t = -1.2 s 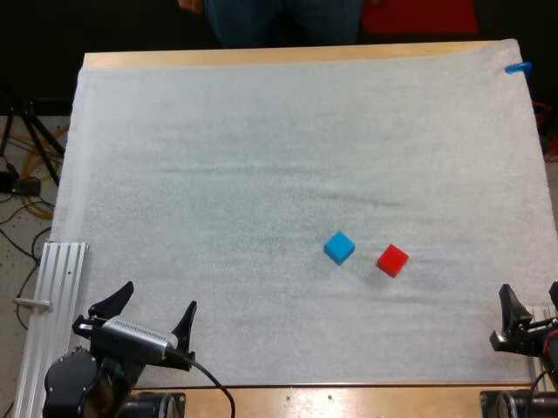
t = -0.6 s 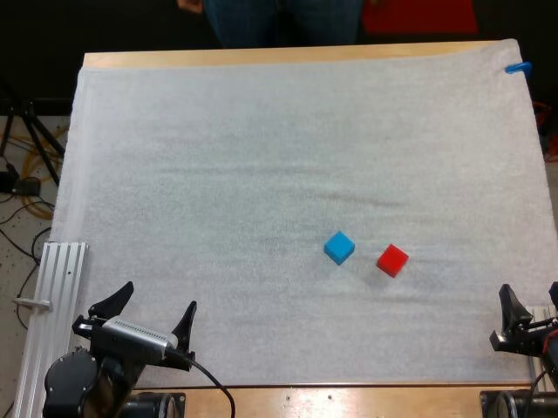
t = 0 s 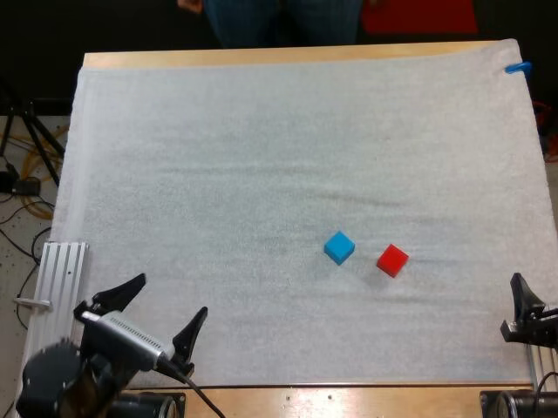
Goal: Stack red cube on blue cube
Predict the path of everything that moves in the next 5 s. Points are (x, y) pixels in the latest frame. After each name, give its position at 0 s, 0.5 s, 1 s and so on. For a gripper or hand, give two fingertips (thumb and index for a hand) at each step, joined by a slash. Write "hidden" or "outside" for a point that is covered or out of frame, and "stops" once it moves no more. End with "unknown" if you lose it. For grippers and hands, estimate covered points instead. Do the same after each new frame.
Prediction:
red cube: (392, 260) (392, 260) (392, 260) (392, 260) hidden hidden hidden hidden hidden hidden (342, 245)
robot's left gripper: (144, 284)/(199, 311) (195, 276)/(236, 324) (202, 269)/(241, 317) (201, 268)/(241, 316) (200, 272)/(240, 320) (200, 273)/(240, 321) (200, 273)/(240, 321) (200, 273)/(240, 321) (200, 273)/(240, 321) (200, 273)/(240, 321) (196, 272)/(238, 316)
robot's right gripper: (516, 282)/outside (514, 270)/outside (452, 261)/(489, 231) (395, 252)/(419, 219) (384, 268)/(402, 237) (388, 270)/(399, 251) (379, 235)/(392, 215) (345, 248)/(355, 227) (335, 247)/(345, 227) (332, 255)/(350, 217) (330, 220)/(357, 182)

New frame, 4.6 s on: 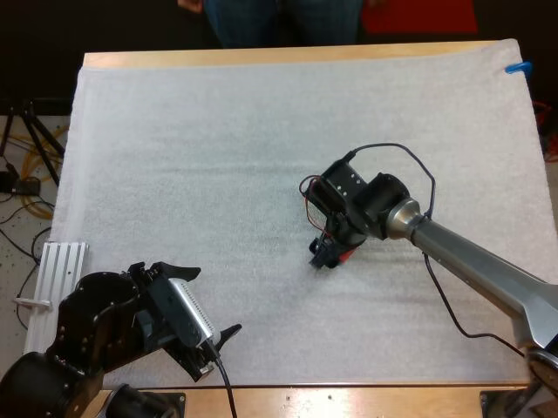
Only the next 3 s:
hand on the left: (199, 11)/(193, 10) (199, 11)/(193, 10) (199, 11)/(193, 10) (198, 13)/(192, 12) (200, 15)/(193, 13) (208, 14)/(202, 12) (217, 14)/(211, 11)
hand on the right: (370, 4)/(375, 4) (370, 4)/(375, 4) (370, 4)/(375, 4) (370, 7)/(376, 6) (373, 10)/(380, 8) (383, 11)/(391, 9) (394, 11)/(402, 10)
robot's left gripper: (200, 273)/(240, 321) (190, 266)/(234, 307) (126, 224)/(186, 241) (100, 238)/(165, 248) (73, 323)/(146, 337) (87, 335)/(156, 347) (111, 294)/(173, 304)
robot's right gripper: (329, 252)/(348, 214) (342, 202)/(372, 165) (463, 147)/(511, 125) (509, 204)/outside (521, 283)/outside (523, 298)/outside (502, 292)/outside

